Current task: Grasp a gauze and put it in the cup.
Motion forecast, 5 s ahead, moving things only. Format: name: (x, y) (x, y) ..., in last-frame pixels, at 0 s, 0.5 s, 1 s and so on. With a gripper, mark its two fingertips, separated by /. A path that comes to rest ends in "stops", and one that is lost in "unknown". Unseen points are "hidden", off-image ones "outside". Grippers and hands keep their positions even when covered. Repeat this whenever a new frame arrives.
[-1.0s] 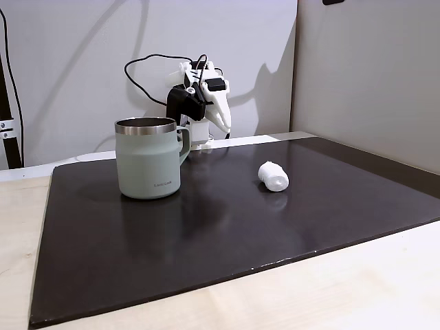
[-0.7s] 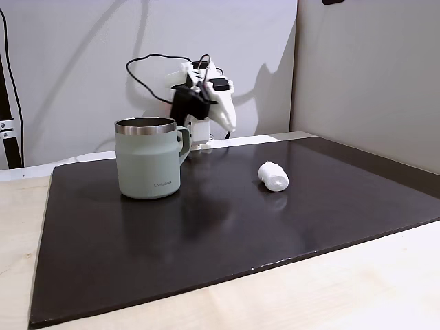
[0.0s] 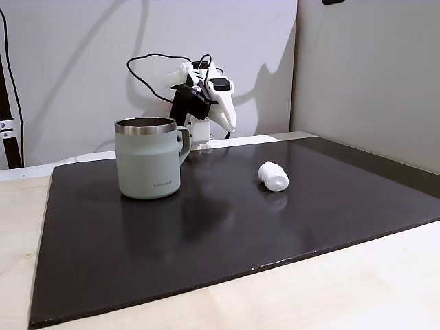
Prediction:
white gauze roll: (273, 177) (273, 177) (273, 177) (273, 177) (273, 177) (273, 177) (271, 176) (257, 150) (231, 102) (205, 53) (135, 48)
white robot gripper: (232, 132)/(235, 128) (236, 100)/(240, 94) (236, 85)/(246, 76) (233, 102)/(256, 96) (239, 139)/(277, 137) (249, 166)/(289, 167) (256, 175)/(284, 175) (246, 153)/(268, 153) (220, 105)/(241, 105) (195, 56)/(215, 57) (134, 53)/(138, 56)

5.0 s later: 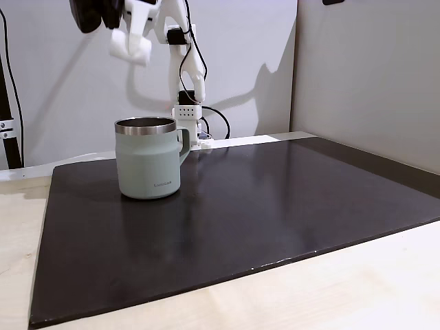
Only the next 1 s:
white gauze roll: (131, 47) (133, 87) (134, 101)
white robot gripper: (130, 53)/(133, 56) (134, 95)/(137, 98) (135, 107)/(137, 110)

